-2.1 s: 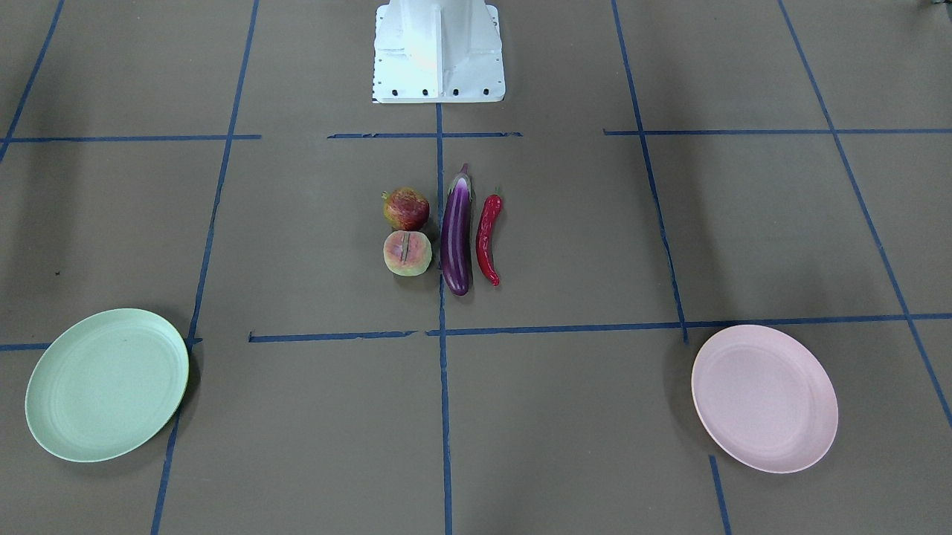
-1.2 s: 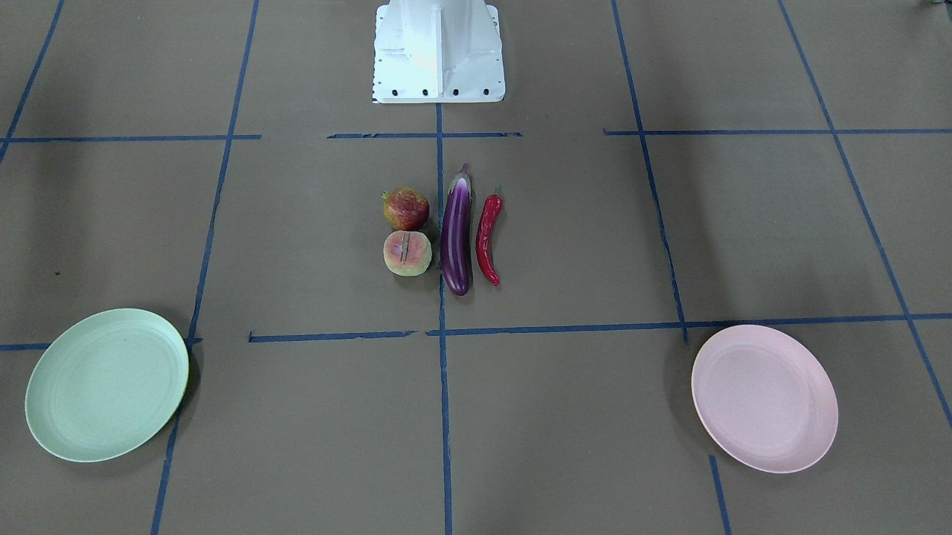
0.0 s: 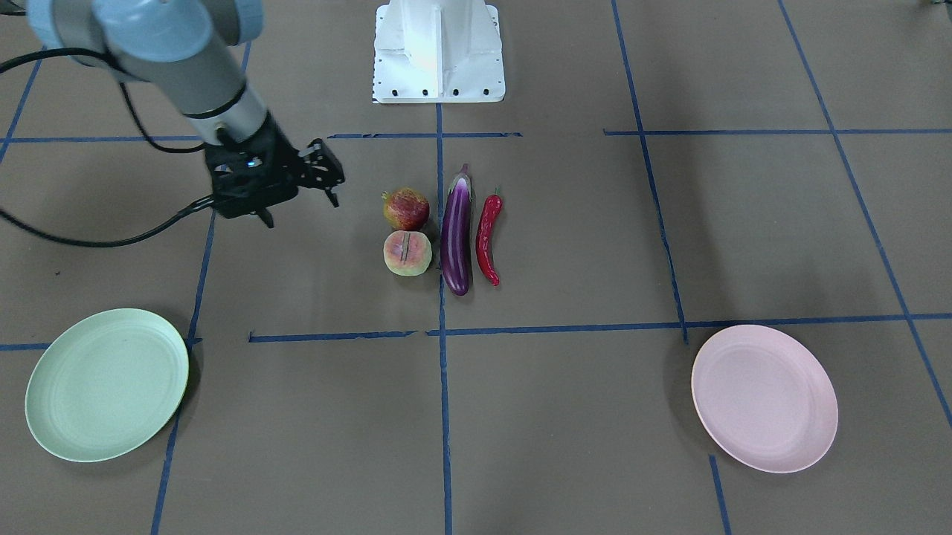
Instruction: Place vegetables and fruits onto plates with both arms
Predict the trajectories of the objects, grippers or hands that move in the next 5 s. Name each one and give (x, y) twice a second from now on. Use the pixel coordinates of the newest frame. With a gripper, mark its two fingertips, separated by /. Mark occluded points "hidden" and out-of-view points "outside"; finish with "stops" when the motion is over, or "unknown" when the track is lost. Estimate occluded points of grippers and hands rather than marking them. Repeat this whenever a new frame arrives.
red pomegranate: (406, 208) (406, 208) (406, 208) (406, 208) (376, 222) (336, 240) (296, 258) (184, 318) (96, 362) (78, 360) (70, 357)
robot's right gripper: (332, 204)/(273, 224) (414, 197)/(359, 210) (427, 200)/(376, 212) (430, 205)/(380, 215) (431, 208)/(383, 218) (429, 199)/(384, 208) (351, 234)/(297, 247) (197, 314)/(135, 338) (113, 358)/(58, 384) (96, 357)/(42, 379) (102, 353)/(38, 380)

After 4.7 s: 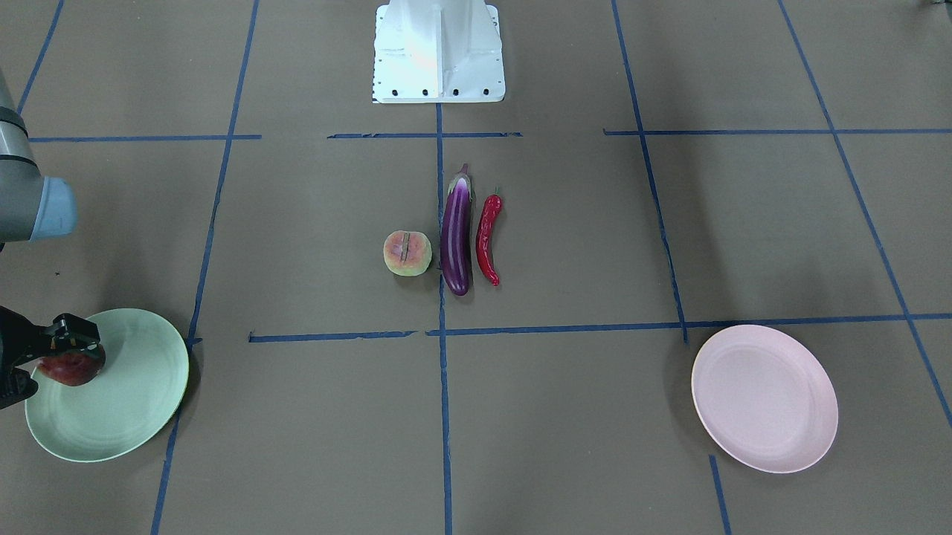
pink-green peach: (408, 253) (408, 253) (408, 253) (408, 253) (408, 253) (409, 254) (412, 257) (402, 269) (347, 311) (199, 350) (135, 365)
robot's right gripper: (96, 354)/(39, 377) (116, 353)/(52, 381) (244, 322)/(184, 352) (389, 264)/(333, 279) (434, 239)/(380, 245) (433, 236)/(382, 241) (433, 241)/(393, 245) (432, 248)/(392, 252) (366, 297)/(320, 304) (207, 339)/(156, 353) (143, 347)/(93, 362)

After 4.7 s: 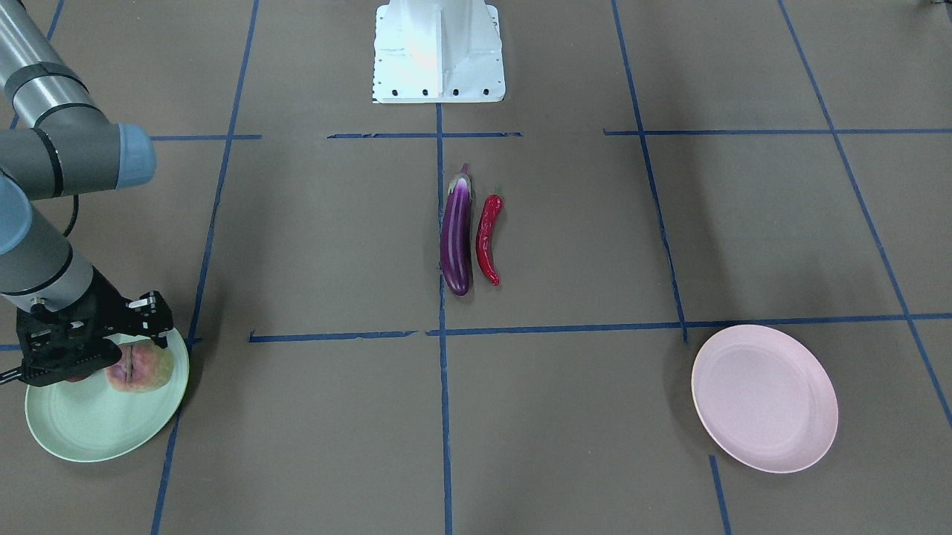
robot's left gripper: outside outside outside outside outside outside/(945, 171) (827, 220)/(773, 202) (624, 215)/(573, 208) (503, 227)/(452, 229) (467, 229)/(419, 233) (455, 230)/(427, 233)
robot's right gripper: (167, 343)/(116, 359) (144, 347)/(87, 364) (120, 352)/(51, 372) outside outside outside stops

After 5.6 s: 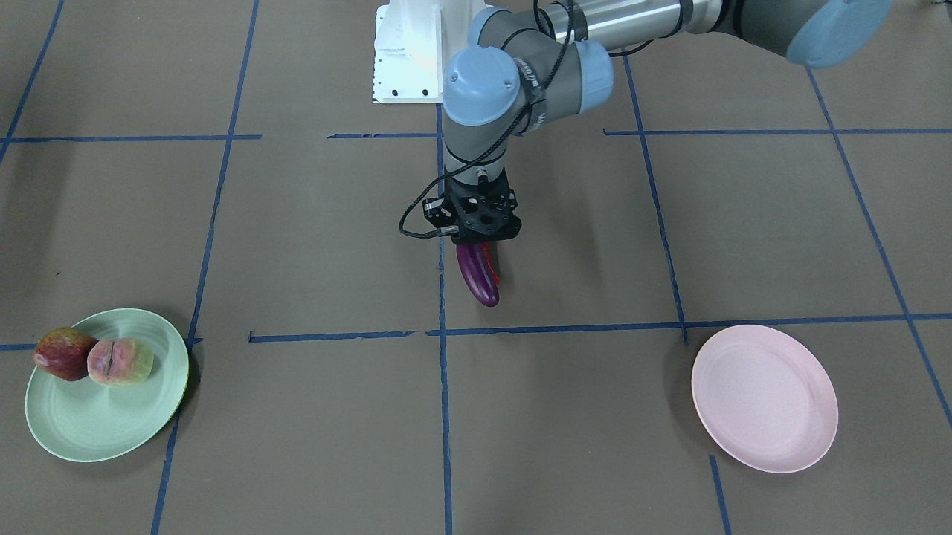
purple eggplant: (472, 245) (602, 309) (732, 374) (740, 383) stops
red chili pepper: (486, 238) (486, 238) (486, 238) (486, 238) (486, 238) (486, 238) (487, 238) (487, 238) (531, 257) (651, 313) (772, 369)
robot's left gripper: (474, 238)/(458, 240) (604, 294)/(586, 297) (739, 366)/(720, 366) (762, 382)/(731, 383) (743, 367)/(686, 373) (598, 294)/(546, 300) (521, 235)/(471, 234) (502, 217)/(461, 215) (492, 221)/(478, 220) (589, 270)/(574, 272) (760, 339)/(743, 340)

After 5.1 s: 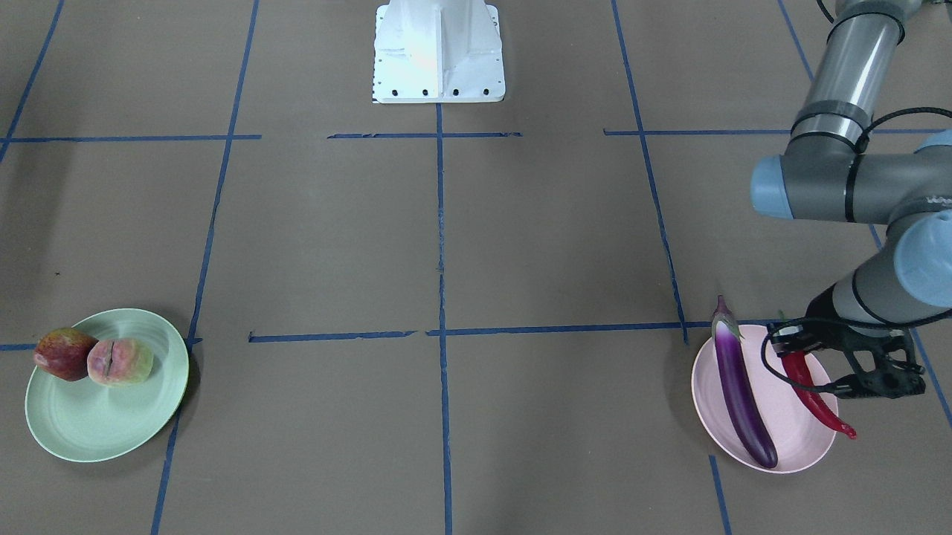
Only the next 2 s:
red chili pepper: (808, 385) (789, 394) stops
robot's left gripper: (793, 349)/(777, 350) (824, 353)/(776, 353) (872, 326)/(814, 317) outside outside

